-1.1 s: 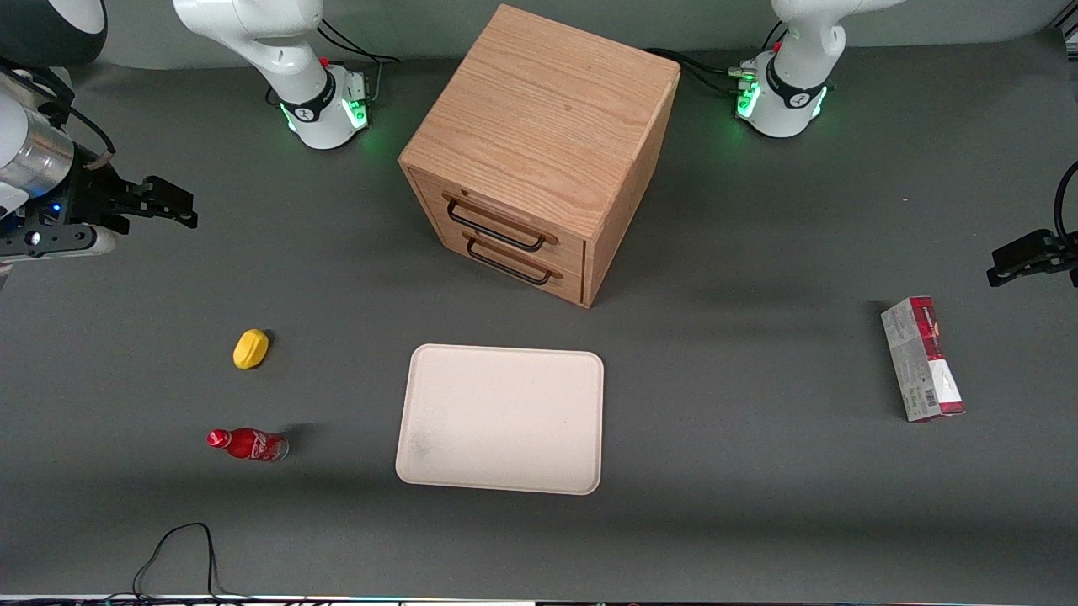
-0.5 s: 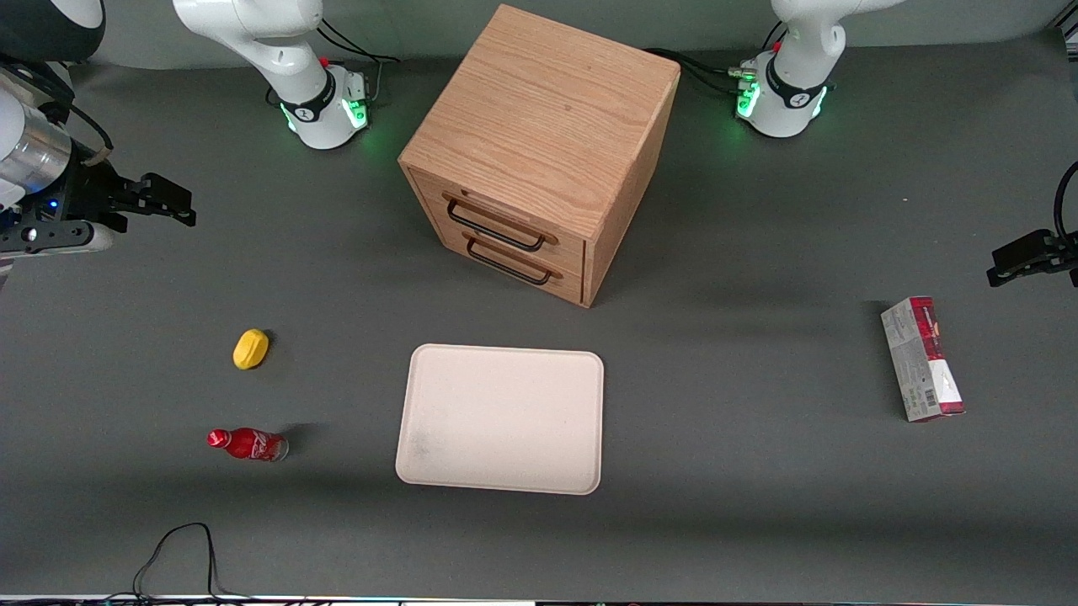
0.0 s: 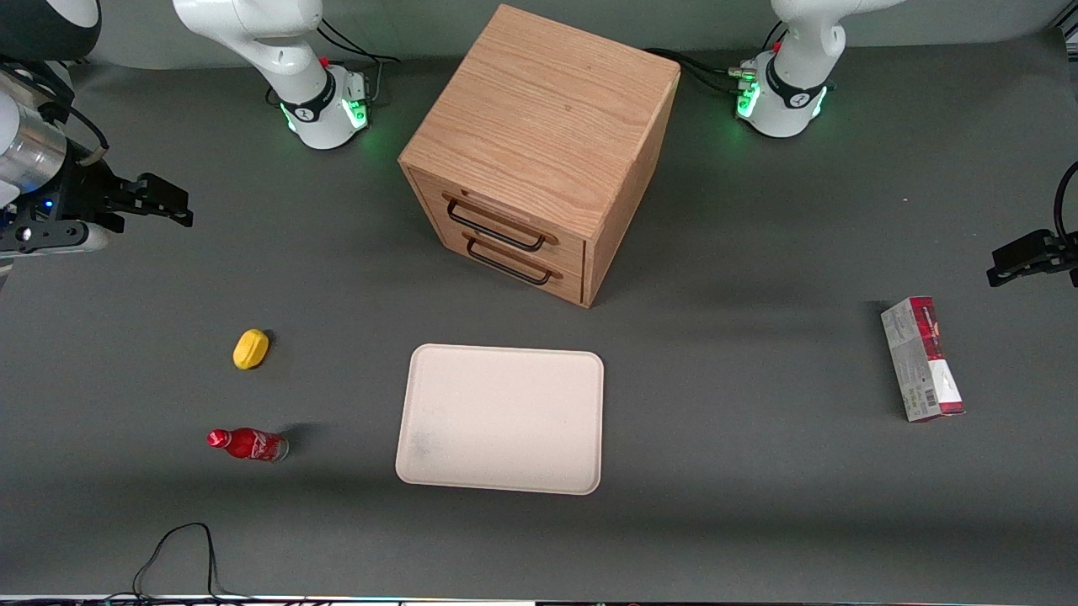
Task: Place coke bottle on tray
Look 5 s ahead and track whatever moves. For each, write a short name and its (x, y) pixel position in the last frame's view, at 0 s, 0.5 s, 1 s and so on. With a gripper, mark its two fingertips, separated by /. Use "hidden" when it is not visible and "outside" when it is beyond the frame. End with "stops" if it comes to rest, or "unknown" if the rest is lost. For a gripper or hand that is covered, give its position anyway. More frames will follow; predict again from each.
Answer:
gripper: (126, 227)/(189, 221) (118, 234)/(182, 228) (111, 247)/(174, 242) (101, 348)/(164, 344) (120, 373)/(180, 369) (167, 420)/(221, 416) (193, 436)/(244, 433) (194, 439)/(245, 436) (216, 439)/(241, 437) (220, 439)/(237, 437) (214, 428)/(231, 426)

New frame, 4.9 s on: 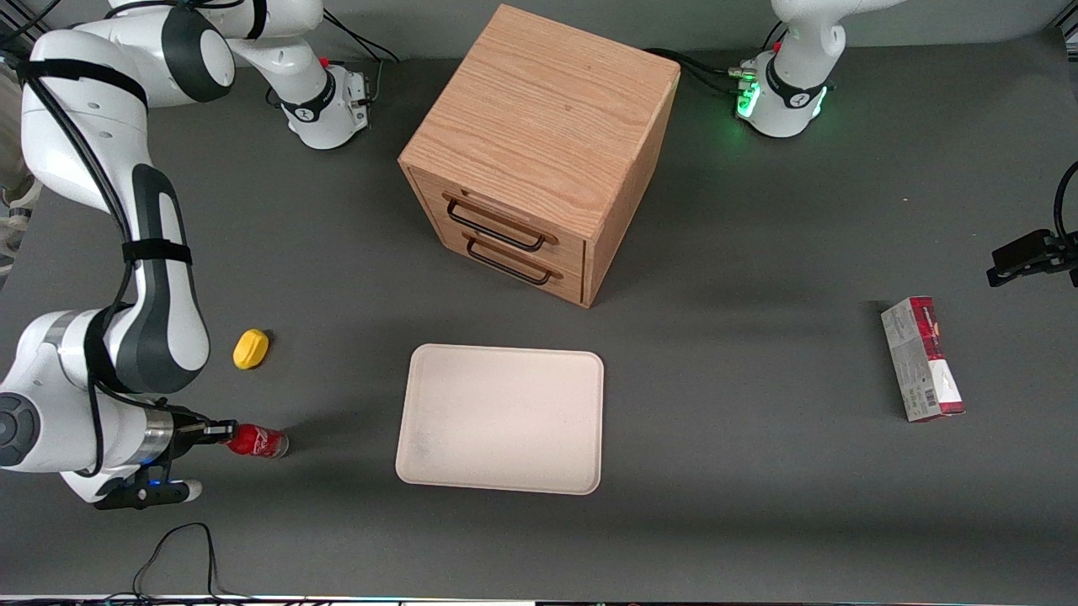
red coke bottle: (251, 439) (210, 385) (182, 332) (299, 374) (380, 408) (413, 425) stops
gripper: (218, 435)/(236, 433) (167, 375)/(187, 373) (130, 317)/(152, 315) (253, 353)/(274, 355) (370, 402)/(388, 406) (391, 411)/(407, 416) (391, 415)/(413, 420) (372, 412)/(422, 424) (337, 397)/(390, 404) (230, 342)/(289, 341) (173, 265)/(234, 262)

